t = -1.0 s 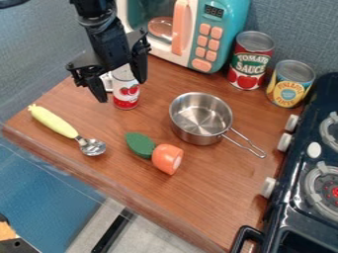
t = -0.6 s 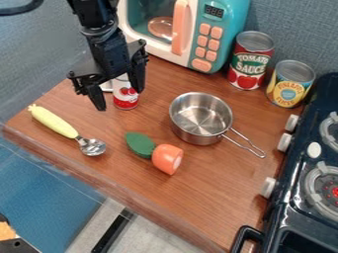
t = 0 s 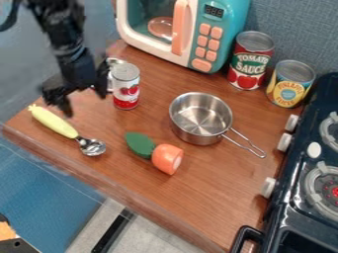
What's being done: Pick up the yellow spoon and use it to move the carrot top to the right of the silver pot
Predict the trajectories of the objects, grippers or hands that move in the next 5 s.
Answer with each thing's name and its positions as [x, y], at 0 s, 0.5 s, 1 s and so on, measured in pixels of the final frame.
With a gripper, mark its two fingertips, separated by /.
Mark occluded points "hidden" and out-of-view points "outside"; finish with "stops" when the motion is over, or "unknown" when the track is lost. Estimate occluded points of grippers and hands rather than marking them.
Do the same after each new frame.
yellow-handled spoon: [68, 130] [68, 130] [68, 131] [70, 134] [81, 128] [93, 116] [99, 113] [110, 125] [137, 128] [162, 129] [171, 125]
toy carrot top: [156, 153] [156, 153] [156, 153] [156, 153] [156, 153] [156, 153] [156, 153] [163, 153] [184, 151] [197, 148] [211, 144]
black robot gripper: [70, 116]/[103, 97] [48, 123]/[79, 103] [39, 125]/[66, 107] [44, 126]/[62, 114] [52, 121]/[66, 110] [61, 110]/[74, 99] [70, 108]/[82, 97] [82, 119]/[94, 108] [110, 123]/[120, 113] [135, 124]/[145, 113] [145, 121]/[155, 110]

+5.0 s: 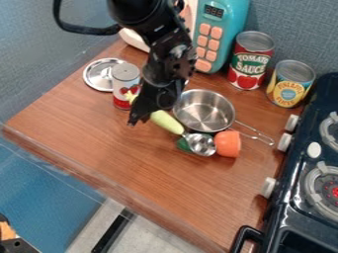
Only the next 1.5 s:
yellow-handled spoon: [171, 125] [183, 115] [168, 123] [135, 133]
toy carrot top: [211, 144] [220, 139] [224, 142] [224, 139]
black robot gripper: [145, 121]/[155, 110] [157, 113]/[167, 102] [139, 119]/[150, 108] [108, 130]/[120, 119]

